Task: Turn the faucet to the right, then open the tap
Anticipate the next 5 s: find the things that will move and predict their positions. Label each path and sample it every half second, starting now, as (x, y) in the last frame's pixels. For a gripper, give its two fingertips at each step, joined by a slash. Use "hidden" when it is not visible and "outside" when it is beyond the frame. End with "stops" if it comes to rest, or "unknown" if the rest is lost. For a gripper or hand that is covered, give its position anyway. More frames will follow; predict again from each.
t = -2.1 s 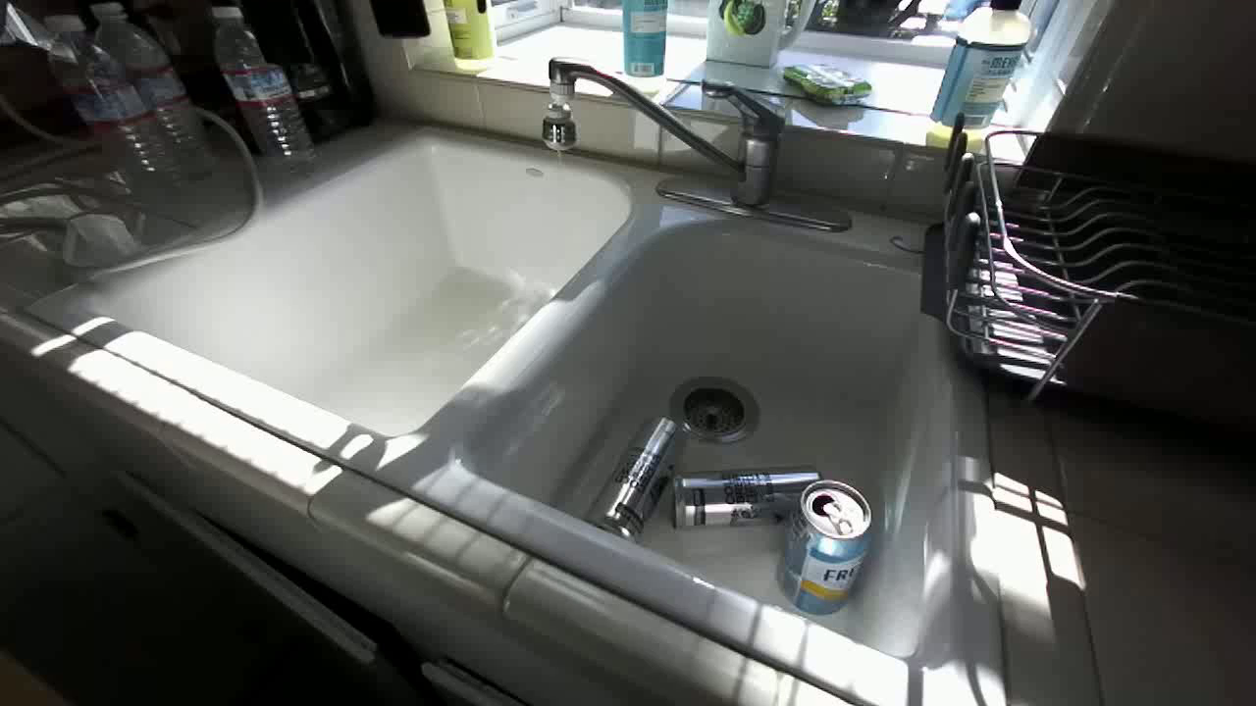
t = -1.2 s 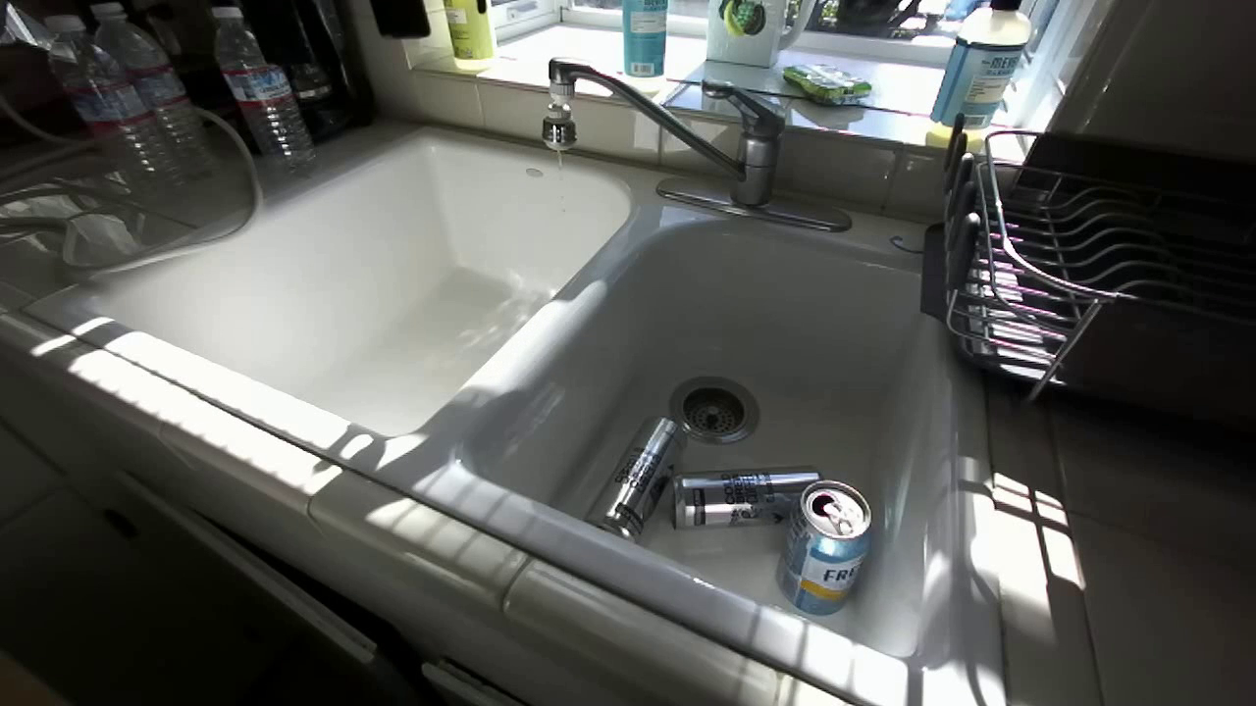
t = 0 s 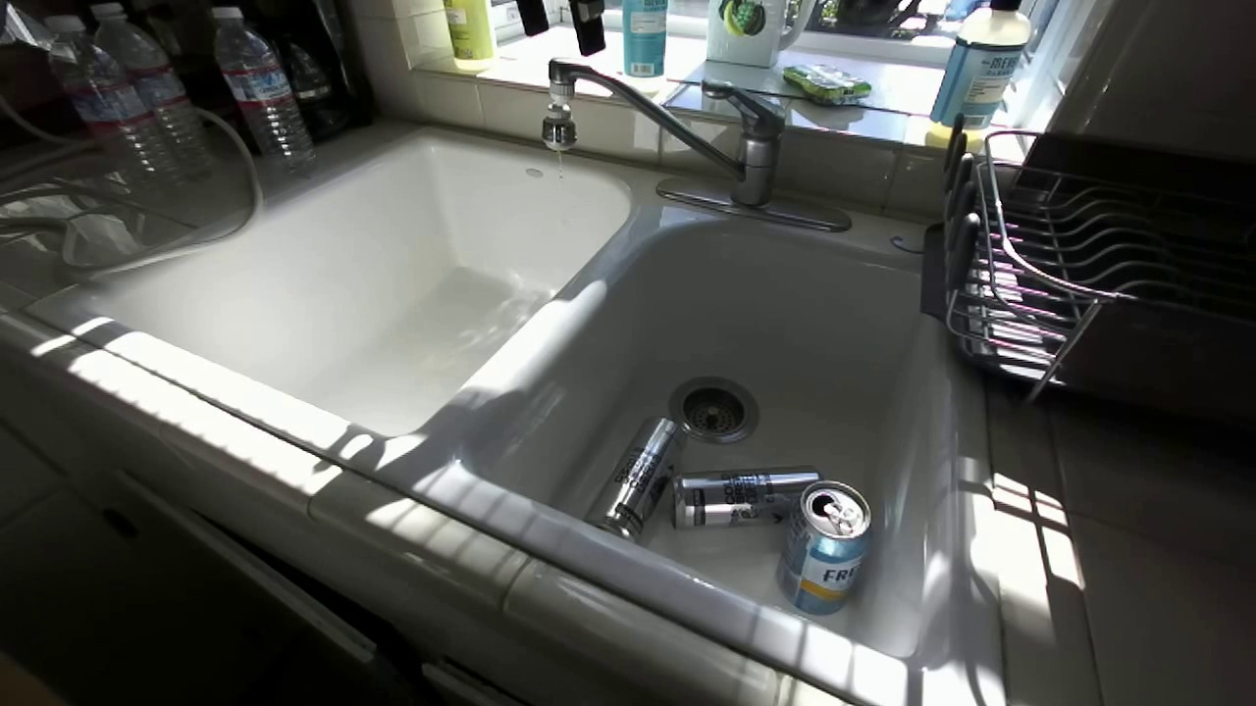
chrome faucet spout: (632, 108) (632, 108) (632, 108) (633, 108) (635, 111) (641, 115) (655, 126) (680, 140) (704, 153) stops
gripper: (596, 49)/(543, 33) (607, 74)/(561, 51) (611, 99)/(568, 72) (602, 115)/(561, 88) (611, 119)/(564, 95) (654, 135)/(600, 116) (680, 152)/(621, 134) (731, 171)/(660, 152) (777, 191)/(696, 169) (759, 138)/(675, 120) outside

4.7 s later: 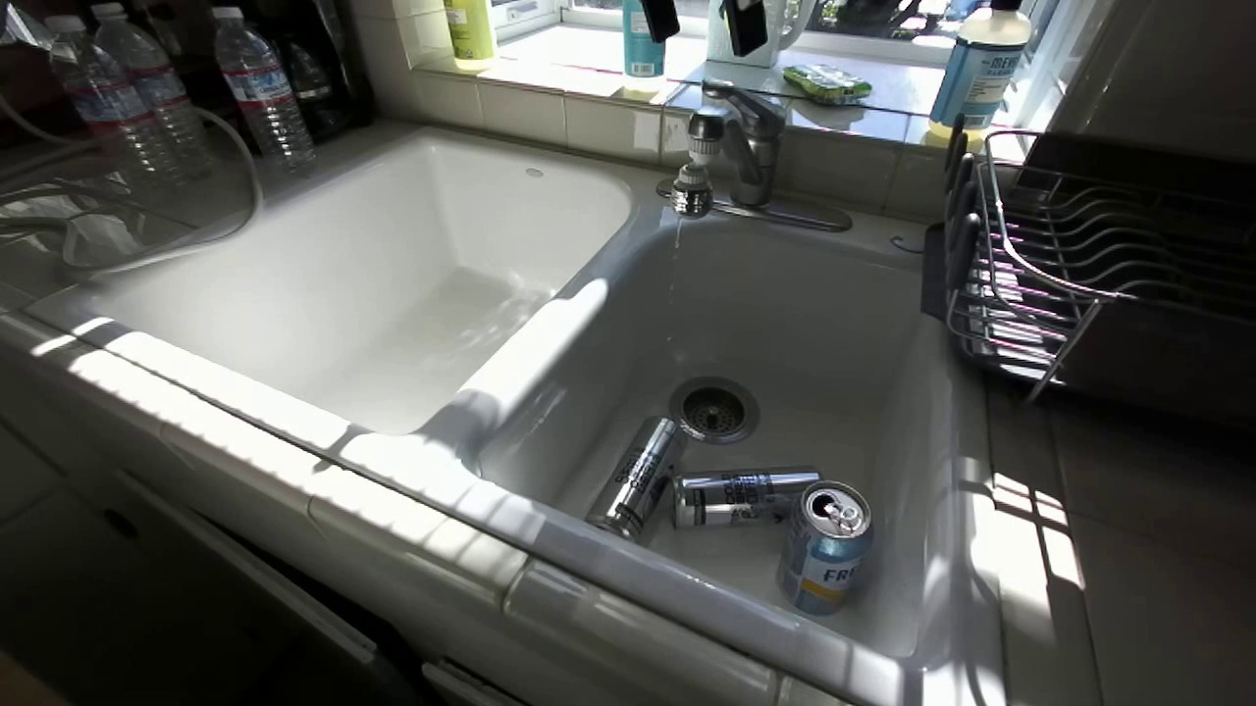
gripper: (752, 49)/(672, 40) (763, 10)/outside (784, 46)/outside (747, 78)/(713, 8) (729, 110)/(702, 34) (730, 120)/(706, 41) (716, 116)/(706, 78) (719, 93)/(712, 67) (728, 81)/(720, 56) (735, 73)/(726, 49) (739, 68)/(729, 45)

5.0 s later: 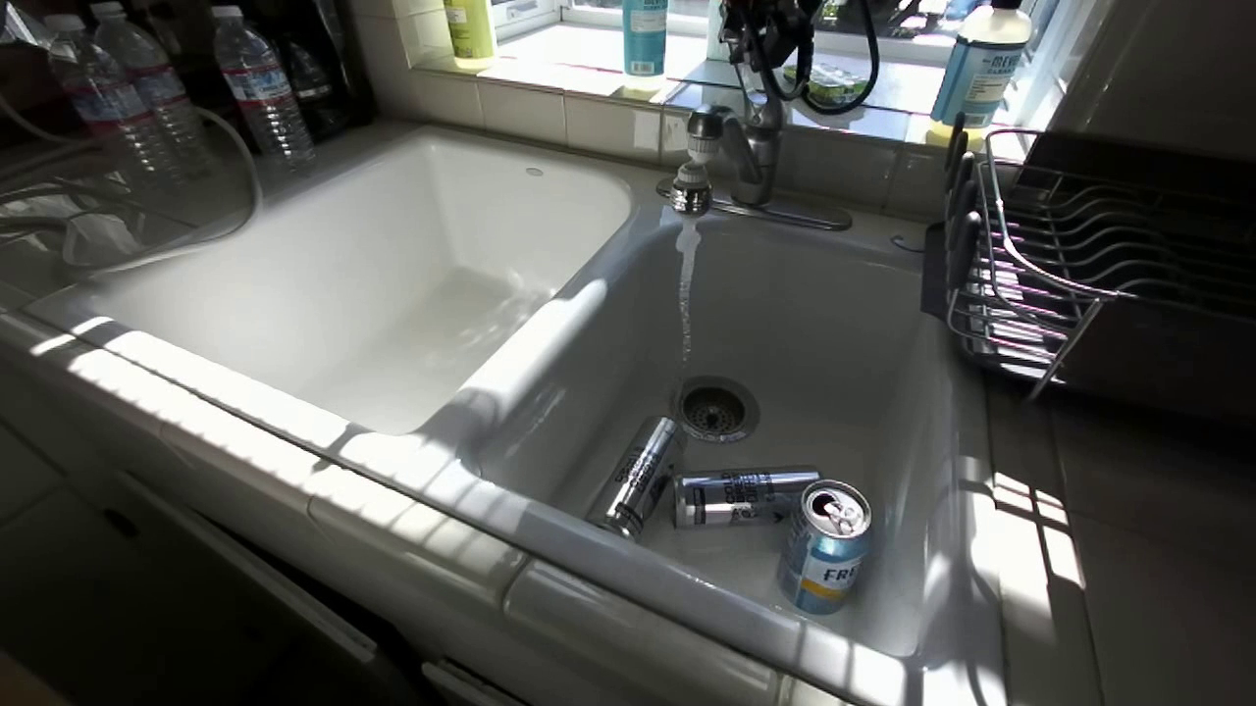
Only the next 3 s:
gripper: (739, 68)/(729, 45) (741, 67)/(730, 44) outside outside outside outside outside

